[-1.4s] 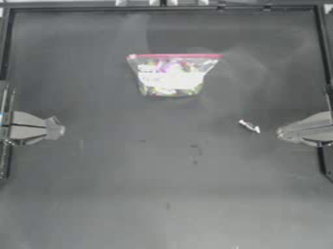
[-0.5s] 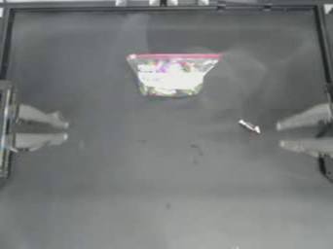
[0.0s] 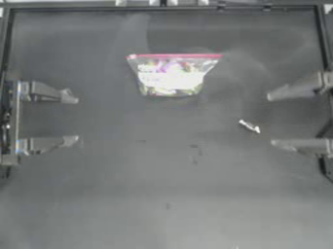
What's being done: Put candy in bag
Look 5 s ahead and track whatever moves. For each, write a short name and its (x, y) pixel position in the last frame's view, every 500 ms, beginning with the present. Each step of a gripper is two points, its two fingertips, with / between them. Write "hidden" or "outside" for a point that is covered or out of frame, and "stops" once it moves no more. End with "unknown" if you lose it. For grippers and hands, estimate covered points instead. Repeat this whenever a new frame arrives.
left gripper: (78, 101)/(78, 138) (77, 94)/(80, 129) (77, 87)/(81, 119) (75, 81)/(82, 112) (72, 78)/(80, 108) (70, 77)/(79, 107) (69, 77)/(78, 106) (68, 76)/(77, 105) (68, 75)/(77, 103) stops
right gripper: (267, 97)/(272, 143) (236, 75)/(238, 119) (204, 54)/(204, 95) (172, 38)/(172, 76) (148, 35)/(151, 70) (134, 36)/(138, 69) (128, 37)/(132, 67) (128, 39)/(131, 67) (128, 41)/(131, 67) (128, 43)/(131, 68) (128, 45)/(132, 69)

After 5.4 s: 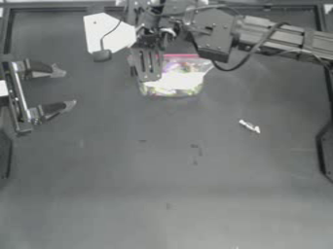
left gripper: (67, 73)/(76, 101) (67, 73)/(76, 101) (67, 74)/(76, 102) (67, 74)/(76, 102) (66, 75)/(76, 102) (66, 75)/(76, 102) (66, 75)/(76, 102) (66, 75)/(76, 102) (64, 75)/(73, 103) (63, 70)/(73, 97) (76, 63)/(89, 90)
right gripper: (129, 46)/(132, 69) (129, 47)/(132, 69) (129, 48)/(132, 69) (128, 49)/(130, 67) (129, 53)/(130, 63) (129, 54)/(130, 59) stops

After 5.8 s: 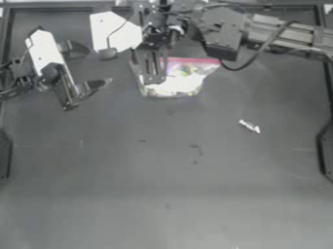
left gripper: (97, 53)/(112, 79) (106, 51)/(120, 77) (115, 49)/(128, 76) (125, 47)/(137, 74) (128, 48)/(139, 73) (130, 50)/(141, 73) (134, 53)/(141, 69) (137, 57)/(141, 65) (140, 60)/(141, 62) (141, 61)/(142, 63) (143, 63)/(143, 66)
right gripper: (132, 57)/(133, 60) (133, 57)/(134, 60) (134, 58)/(134, 61) (135, 58)/(135, 61) (135, 58)/(136, 61) (136, 58)/(136, 61) (136, 58)/(136, 61) (136, 58)/(136, 61) (136, 59)/(137, 62) (138, 60)/(138, 63) (145, 62)/(145, 65)

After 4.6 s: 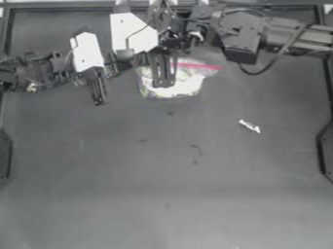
right gripper: (138, 60)/(138, 63) (145, 62)/(146, 65) (154, 61)/(155, 64) (166, 60)/(167, 64) (181, 60)/(181, 63) (193, 61)/(194, 64) (202, 61)/(202, 64) (212, 63)/(212, 66) (216, 63)/(217, 66) (217, 58)/(218, 61) (216, 56)/(217, 59)

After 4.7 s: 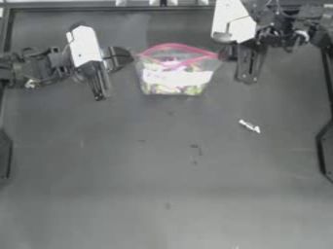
clear zip bag of candy: (175, 70) (176, 76) (172, 94) (172, 115) (173, 129) (172, 134) (174, 137) (174, 140) stops
left gripper: (140, 55)/(140, 57) (140, 63)/(140, 65) (136, 86)/(136, 89) (134, 108)/(134, 111) (135, 119)/(135, 121) (136, 126)/(136, 128) (140, 132)/(140, 135) (143, 136)/(143, 138) (146, 137)/(146, 140) (148, 138)/(148, 141) (150, 138)/(150, 141)
right gripper: (217, 55)/(218, 58) (216, 57)/(217, 60) (212, 78)/(213, 81) (214, 102)/(215, 105) (214, 117)/(215, 120) (210, 125)/(211, 129) (210, 131)/(211, 134) (208, 135)/(209, 138) (206, 137)/(206, 140) stops

